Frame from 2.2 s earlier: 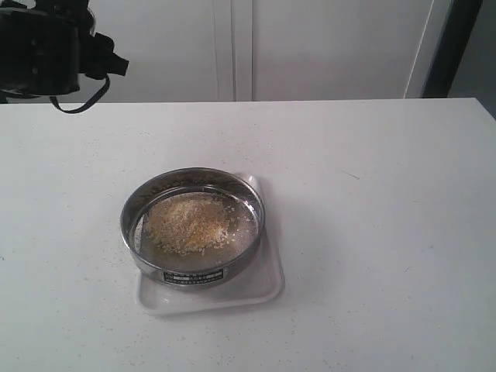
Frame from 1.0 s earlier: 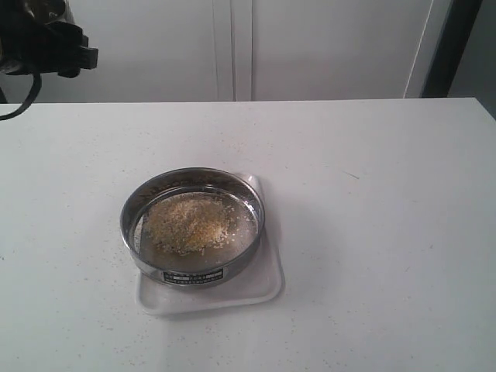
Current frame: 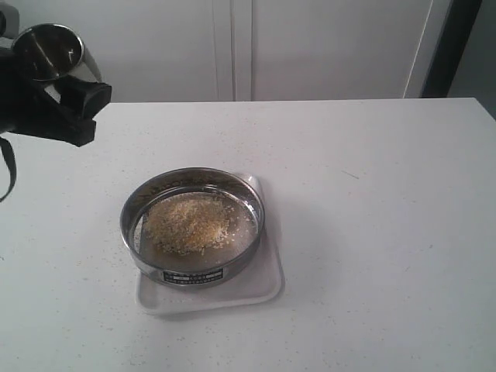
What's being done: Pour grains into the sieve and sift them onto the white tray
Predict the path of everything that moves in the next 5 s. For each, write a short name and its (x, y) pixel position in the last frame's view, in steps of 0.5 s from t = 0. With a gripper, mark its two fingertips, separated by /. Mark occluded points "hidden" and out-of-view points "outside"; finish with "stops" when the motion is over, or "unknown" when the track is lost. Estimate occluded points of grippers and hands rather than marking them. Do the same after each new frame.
small steel cup: (59, 66) (60, 100) (24, 122) (34, 140) (57, 156) (81, 173) stops
robot's left gripper: (48, 59)/(112, 81) (37, 89)/(102, 103) (2, 127)/(63, 120) (55, 144)/(103, 149) (66, 168)/(111, 173) (66, 171)/(111, 177) (74, 175)/(117, 176) (74, 177)/(117, 179) (65, 163)/(118, 166) (55, 150)/(112, 154) (28, 129)/(79, 130)

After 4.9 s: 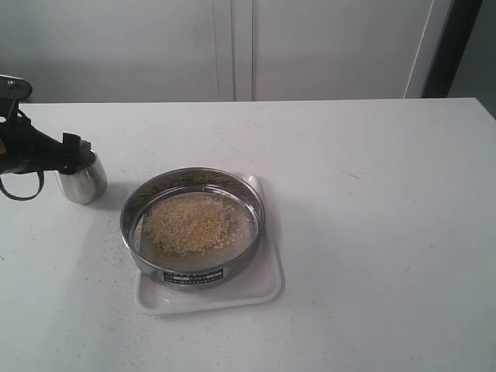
robot's left gripper: (32, 138)/(90, 141) (1, 135)/(5, 135) outside outside outside stops
robot's right gripper: outside outside outside outside outside outside outside outside outside (400, 181)/(400, 181) (305, 187)/(306, 187)

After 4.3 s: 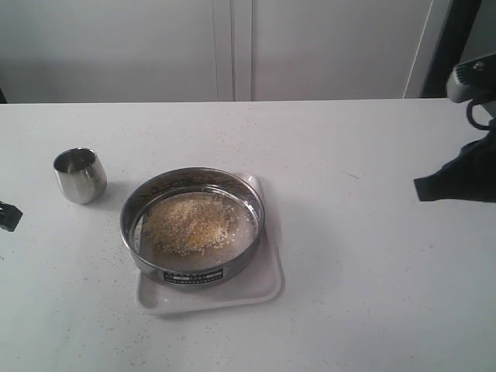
round metal sieve: (193, 227) (193, 227) (193, 227) (193, 227) (193, 227) (193, 228) (196, 229) (202, 223) (216, 213) (224, 209) (222, 208)
robot's right gripper: (448, 175)/(448, 175) (338, 182)/(338, 182) (258, 193)/(277, 183) (231, 190)/(262, 175) (238, 205)/(265, 190) (243, 213)/(261, 203) (248, 204)/(252, 202) (251, 192)/(254, 191) (260, 179)/(263, 178) (266, 178)/(269, 177) (271, 183)/(274, 182)

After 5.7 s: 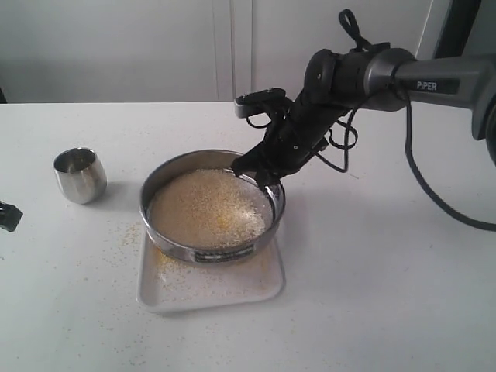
round metal sieve: (212, 207) (210, 208) (204, 198) (219, 214) (205, 202) (190, 188) (195, 202) (205, 210) (204, 194) (203, 178) (214, 187)
robot's right gripper: (259, 183)/(261, 182) (258, 185)/(260, 185) (254, 182)/(257, 181) (264, 185)/(266, 184) (254, 180)/(256, 179) (242, 170)/(244, 170) (240, 172)/(242, 170) (253, 185)/(256, 185) (249, 179)/(251, 178) (246, 171)/(249, 170) (261, 155)/(264, 154)

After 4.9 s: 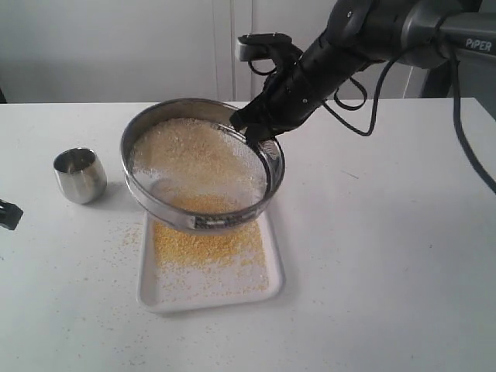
round metal sieve: (202, 166) (218, 193) (219, 184) (225, 187) (225, 194) (225, 209) (225, 206) (216, 211) (214, 208) (205, 204) (200, 211)
robot's right gripper: (249, 144)/(251, 143) (256, 152)/(258, 151) (261, 160)/(263, 159) (264, 166)/(266, 165) (275, 164)/(277, 163) (271, 174)/(274, 173) (264, 175)/(266, 174) (262, 168)/(264, 167) (267, 179)/(270, 178) (249, 164)/(251, 163) (242, 189)/(244, 187)

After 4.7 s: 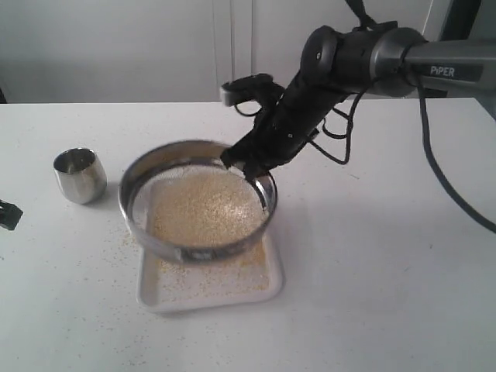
round metal sieve: (198, 202) (202, 217) (210, 227) (216, 225) (210, 204) (208, 200) (265, 177) (295, 173) (314, 174) (333, 176) (337, 176)
robot's right gripper: (249, 169)/(251, 169) (244, 161)/(247, 160) (250, 182)/(252, 181) (266, 173)/(268, 172) (257, 174)/(259, 174) (260, 178)/(262, 177) (313, 160)/(315, 160) (394, 150)/(397, 150) (389, 163)/(392, 163) (386, 170)/(389, 170) (378, 140)/(410, 140)

